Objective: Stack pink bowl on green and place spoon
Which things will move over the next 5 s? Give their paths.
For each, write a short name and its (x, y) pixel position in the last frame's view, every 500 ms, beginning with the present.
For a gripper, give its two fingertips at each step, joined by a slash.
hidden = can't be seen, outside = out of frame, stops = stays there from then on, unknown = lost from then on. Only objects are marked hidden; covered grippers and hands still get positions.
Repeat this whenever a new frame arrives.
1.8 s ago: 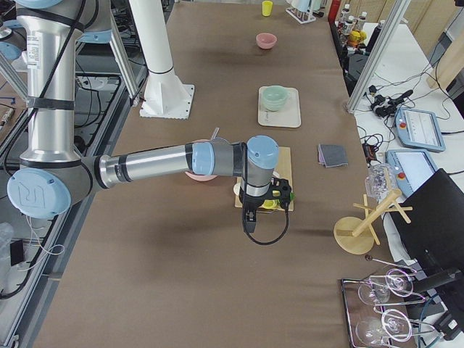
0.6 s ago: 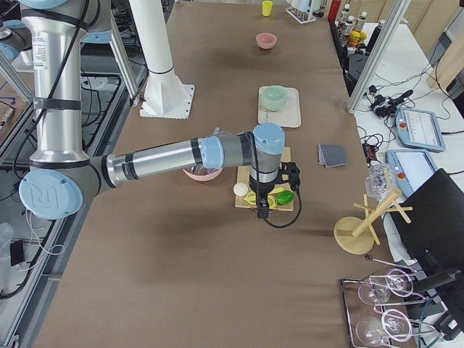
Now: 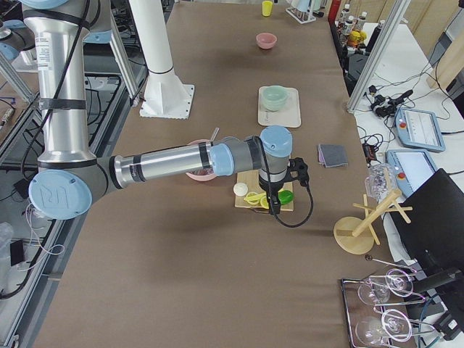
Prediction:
small pink bowl: (266, 41) (266, 41) (266, 41) (266, 41) (269, 47) (273, 54) (276, 62) (276, 75) (275, 83) (275, 88) (275, 91)
robot's left gripper: (277, 2)/(273, 7) (271, 21)/(267, 26) (267, 34)/(264, 39) (266, 39)/(265, 40) (269, 40)/(268, 40) (276, 43)/(276, 43) (272, 62)/(272, 62) (270, 74)/(270, 74) (270, 83)/(270, 83) (269, 86)/(269, 86) (270, 87)/(270, 87)
robot's right gripper: (266, 188)/(272, 211) (263, 181)/(268, 203) (262, 180)/(268, 201) (263, 179)/(269, 201) stops

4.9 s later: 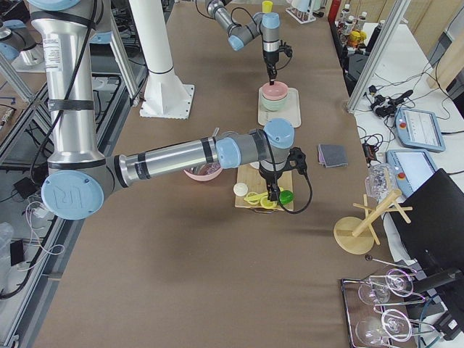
robot's left gripper: (270, 87)/(270, 87) (270, 87)/(270, 87) (271, 88)/(271, 88) (270, 85)/(272, 89) (272, 71)/(275, 77) (277, 38)/(276, 44) (273, 3)/(269, 9) outside stops
robot's right gripper: (264, 176)/(270, 198) (264, 177)/(271, 198) (265, 177)/(271, 198) (265, 177)/(271, 198) (268, 170)/(273, 191) (273, 156)/(275, 175) (274, 147)/(275, 164) (274, 148)/(270, 163) (277, 162)/(270, 174) (274, 166)/(268, 175) (272, 169)/(268, 175)

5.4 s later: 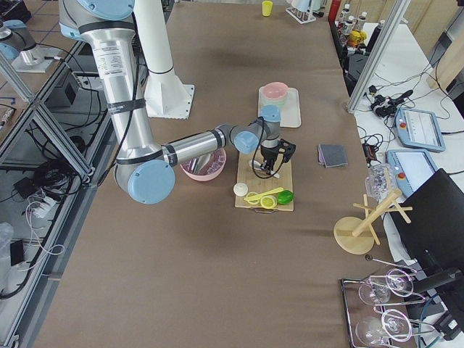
white spoon: (263, 168) (269, 150) (275, 128) (277, 101) (273, 89) (273, 90) (273, 93) (273, 95) hidden hidden hidden
robot's right gripper: (271, 171)/(268, 175) (273, 160)/(271, 163) (281, 129)/(279, 131) (285, 101)/(283, 103) (280, 90)/(278, 92) (275, 92)/(273, 94) (276, 94)/(273, 95) (281, 89)/(271, 96) (286, 92)/(277, 100) (299, 112)/(292, 123) (305, 137)/(300, 151)

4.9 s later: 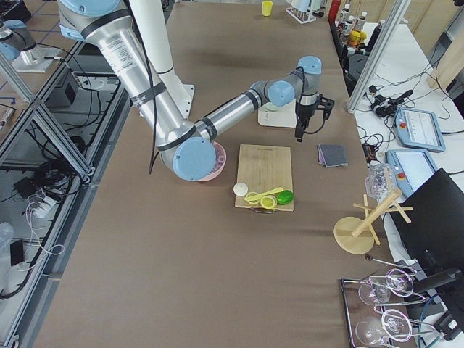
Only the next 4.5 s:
robot's right gripper: (305, 128)/(299, 141) (296, 172)/(293, 191) (260, 215)/(257, 239) (231, 220)/(226, 244) (226, 219)/(220, 244) (226, 215)/(220, 240) stops

